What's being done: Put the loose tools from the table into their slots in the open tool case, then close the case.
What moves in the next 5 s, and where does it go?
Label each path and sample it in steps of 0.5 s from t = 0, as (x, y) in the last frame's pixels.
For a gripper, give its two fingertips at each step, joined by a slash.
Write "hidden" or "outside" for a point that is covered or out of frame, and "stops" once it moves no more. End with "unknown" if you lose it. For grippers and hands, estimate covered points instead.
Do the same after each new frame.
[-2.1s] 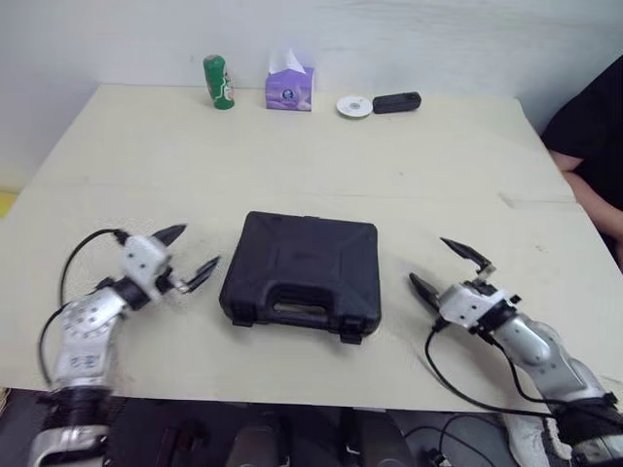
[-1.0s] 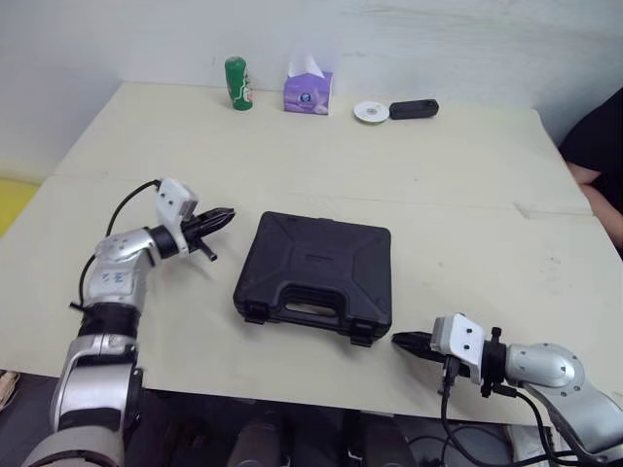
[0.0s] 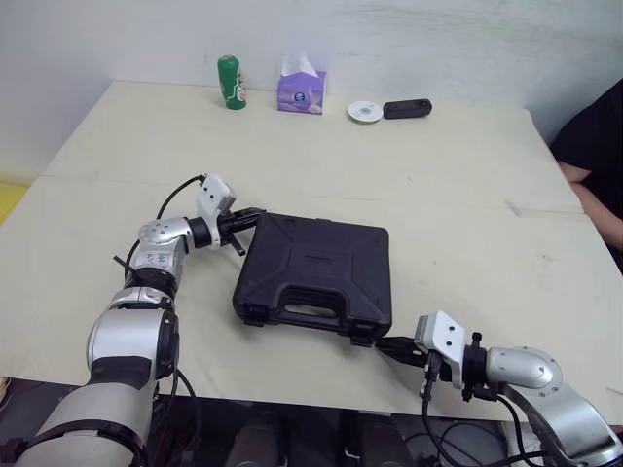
black plastic tool case: (314, 276) (328, 268) (338, 270) (348, 272) (357, 274) (365, 277) (366, 277) (354, 274) (332, 275) (328, 275) (334, 276)
left gripper: (263, 209)/(267, 212) (259, 226)/(261, 230) (266, 228)/(268, 233) (273, 231)/(275, 236) (280, 233)/(281, 239) (286, 254)/(286, 259) (288, 240)/(290, 245) (296, 244)/(297, 249) (279, 241)/(280, 247) (277, 241)/(278, 247) (314, 214)/(316, 221)
right gripper: (376, 341)/(375, 346) (392, 323)/(390, 328) (394, 320)/(392, 325) (396, 317)/(393, 322) (397, 313)/(394, 319) (421, 299)/(418, 304) (441, 291)/(437, 296) (421, 276)/(417, 281) (387, 294)/(384, 300) (385, 309)/(383, 314) (437, 299)/(435, 304)

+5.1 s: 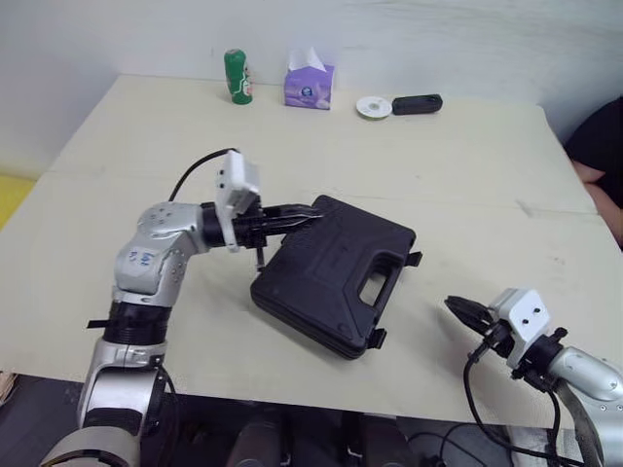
black plastic tool case: (335, 276) (335, 276) (335, 276) (332, 279) (328, 280) (324, 279) (318, 279) (315, 279) (321, 279) (327, 278) (330, 278)
left gripper: (321, 209)/(323, 216) (389, 228)/(391, 234) (405, 241)/(406, 246) (406, 246)/(407, 251) (402, 246)/(402, 251) (394, 242)/(394, 247) (389, 240)/(389, 245) (385, 241)/(385, 246) (382, 251)/(382, 256) (378, 260)/(378, 266) (358, 304)/(356, 309)
right gripper: (448, 297)/(445, 302) (441, 270)/(438, 275) (428, 269)/(424, 273) (420, 264)/(416, 269) (412, 260)/(409, 264) (404, 257)/(401, 261) (397, 253)/(394, 257) (396, 252)/(393, 256) (412, 265)/(409, 270) (429, 279)/(426, 283) (419, 320)/(417, 325)

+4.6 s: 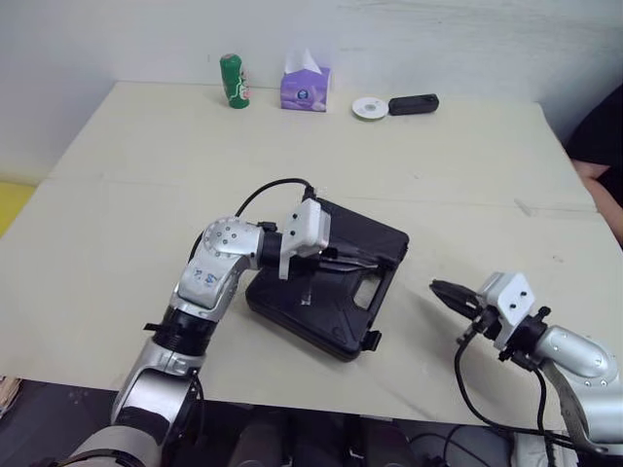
black plastic tool case: (328, 278) (329, 278) (329, 279) (328, 280) (325, 281) (322, 282) (318, 283) (316, 283) (314, 283) (322, 281) (326, 279)
left gripper: (378, 262)/(378, 268) (355, 312)/(353, 317) (353, 327)/(351, 331) (356, 325)/(354, 330) (354, 325)/(352, 330) (351, 324)/(349, 329) (349, 324)/(347, 329) (347, 324)/(345, 328) (345, 323)/(343, 328) (286, 279)/(293, 302) (250, 252)/(263, 286)
right gripper: (432, 281)/(429, 286) (415, 328)/(413, 333) (389, 346)/(387, 351) (371, 345)/(369, 350) (361, 341)/(360, 347) (354, 337)/(352, 343) (346, 334)/(345, 339) (350, 334)/(349, 339) (356, 335)/(355, 341) (420, 290)/(416, 305) (458, 264)/(452, 283)

